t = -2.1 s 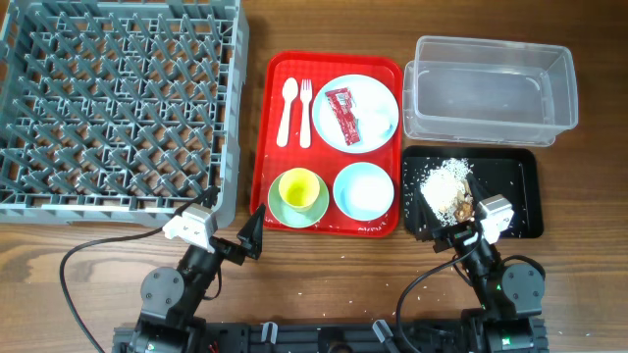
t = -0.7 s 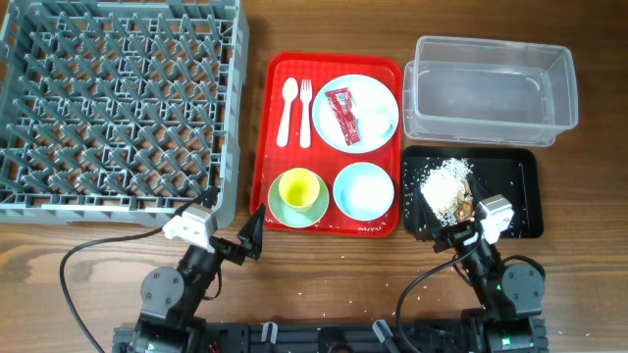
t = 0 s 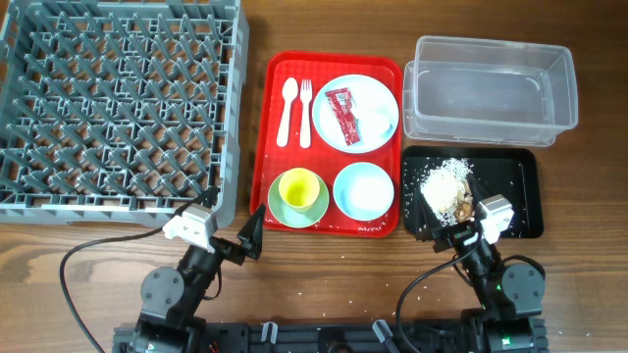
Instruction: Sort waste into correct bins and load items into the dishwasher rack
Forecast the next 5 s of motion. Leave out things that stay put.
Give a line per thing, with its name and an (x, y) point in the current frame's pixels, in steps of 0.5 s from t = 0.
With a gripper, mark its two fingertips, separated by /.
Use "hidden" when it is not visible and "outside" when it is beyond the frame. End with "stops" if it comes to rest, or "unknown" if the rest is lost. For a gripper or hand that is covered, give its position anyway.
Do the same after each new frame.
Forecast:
red wrapper: (343, 116) (343, 116) (343, 116) (347, 107) (398, 101) (462, 103) (467, 100) (473, 100) (484, 98) (481, 97) (477, 96)
crumpled white napkin: (372, 122) (372, 122) (372, 122) hidden hidden (372, 123) hidden hidden (428, 105) stops
robot's left gripper: (217, 187)/(262, 204) (207, 176)/(255, 205) (211, 151)/(262, 150) stops
robot's right gripper: (418, 192)/(466, 175) (410, 201)/(443, 179) (372, 123)/(416, 113) (339, 129)/(354, 128) (439, 74)/(439, 74) (356, 96)/(388, 88) (383, 94)/(385, 94) (425, 90)/(469, 97) (363, 205)/(378, 204) (349, 199)/(364, 197) (347, 193)/(348, 193)

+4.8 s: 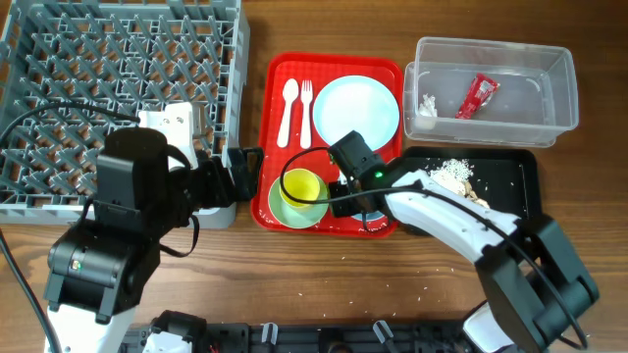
yellow cup: (299, 189) (299, 189) (299, 189) (304, 182) (325, 146) (330, 133) (289, 146) (274, 155) (188, 182) (186, 186) hidden
robot's left gripper: (208, 154)/(260, 152) (208, 154)/(260, 152) (208, 154)/(260, 152) (200, 182)/(250, 172) (181, 184)/(229, 169) (290, 142)/(286, 139) (288, 149)/(284, 156) (256, 161)/(274, 160) (161, 178)/(187, 165) (163, 184)/(213, 163) (214, 193)/(263, 198)
robot's right gripper: (336, 202)/(347, 200) (348, 189)/(349, 189) (339, 191)/(364, 188) (320, 179)/(336, 176) (345, 138)/(345, 138) (344, 121)/(344, 120) (299, 131)/(299, 130) (324, 136)/(345, 123) (328, 151)/(351, 140) (340, 150)/(373, 142) (373, 160)/(418, 160)

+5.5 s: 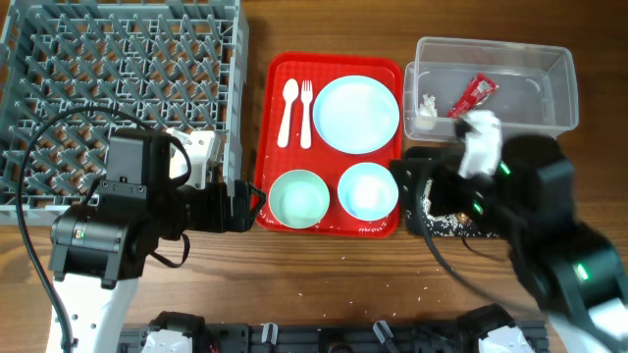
white plastic spoon: (286, 112) (286, 112) (286, 112) (286, 112) (286, 112) (282, 120) (287, 122) (291, 124) (300, 126) (288, 128) (279, 129)
robot's left gripper: (215, 193)/(263, 198) (215, 194)/(263, 198) (215, 193)/(264, 198) (236, 147)/(282, 142) (274, 108)/(295, 108) (279, 114)/(281, 114) (273, 103)/(296, 106) (291, 131)/(293, 131) (290, 112)/(307, 114) (287, 119)/(287, 120) (275, 114)/(291, 115)
robot's right gripper: (393, 164)/(441, 159) (432, 183)/(490, 164) (423, 188)/(475, 175) stops

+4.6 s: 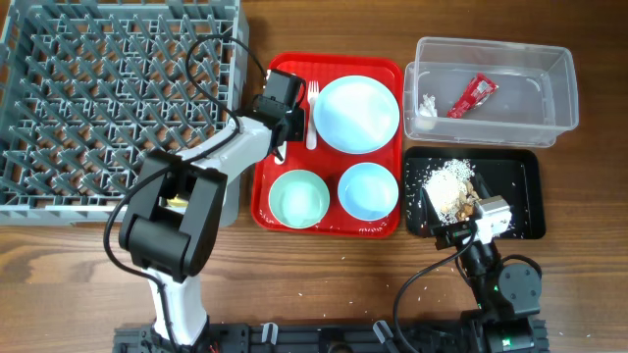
white plastic spoon: (285, 128) (278, 129) (283, 136) (285, 137) (286, 140) (282, 143) (276, 145) hidden hidden hidden hidden
white plastic fork: (312, 115) (312, 115) (312, 115) (312, 115) (312, 115) (312, 115) (312, 115) (312, 115) hidden hidden (281, 119)
robot's left gripper: (286, 121)/(286, 121) (272, 115)/(289, 116) (279, 135)/(282, 135) (269, 147)/(285, 148) (285, 144)/(290, 144) (276, 164)/(290, 164) (277, 158)/(277, 158) (202, 119)/(209, 119) (285, 129)/(310, 130) (282, 144)/(291, 144) (273, 121)/(289, 120)

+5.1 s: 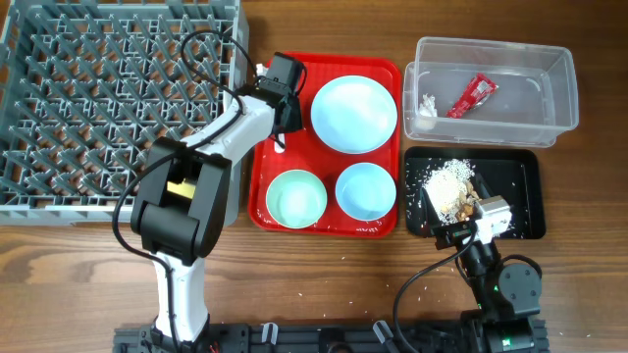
yellow cup: (185, 184) (185, 184) (185, 184) (185, 184) hidden hidden hidden (160, 188) (162, 188) hidden hidden
white plastic fork: (281, 119) (276, 110) (280, 109) (285, 118) (269, 125) (254, 133) (250, 134) (250, 135) (248, 132) (242, 127) (242, 127)
grey dishwasher rack: (118, 112) (118, 112) (118, 112) (118, 112) (118, 112) (118, 112) (109, 111) (102, 110) stops
robot's left gripper: (274, 121)/(286, 120) (261, 105)/(264, 105) (276, 114)/(295, 115) (285, 134)/(291, 133) (247, 111)/(258, 111) (264, 111)/(269, 112) (234, 127)/(246, 125) (240, 133)/(250, 132) (246, 120)/(251, 120) (230, 106)/(247, 106) (226, 109)/(244, 113)

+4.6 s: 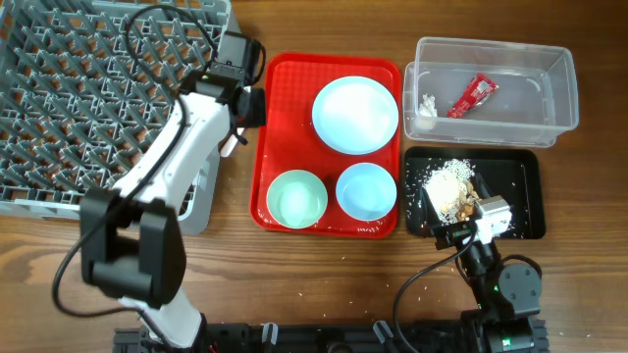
yellow cup: hidden hidden (150, 190) (147, 193) (145, 194) (145, 194) (145, 194) (145, 194) (145, 194) (167, 194) (174, 192)
white plastic fork: (242, 127) (242, 127) (242, 127) (241, 127) (246, 130) (250, 135) (211, 125) (190, 124) (188, 132) (204, 132) (213, 132)
grey dishwasher rack: (102, 110) (101, 110) (100, 110) (98, 111) (97, 111) (97, 111) (97, 111) (97, 111) (97, 111) (110, 114) (117, 115)
robot's left gripper: (233, 111)/(249, 111) (228, 107)/(250, 113) (236, 108)/(251, 115) (237, 108)/(254, 115) (243, 122)/(252, 128) (254, 132)/(255, 132) (199, 92)/(200, 92) (203, 111)/(203, 111) (192, 117)/(220, 120) (216, 132)/(218, 132) (228, 127)/(273, 131)

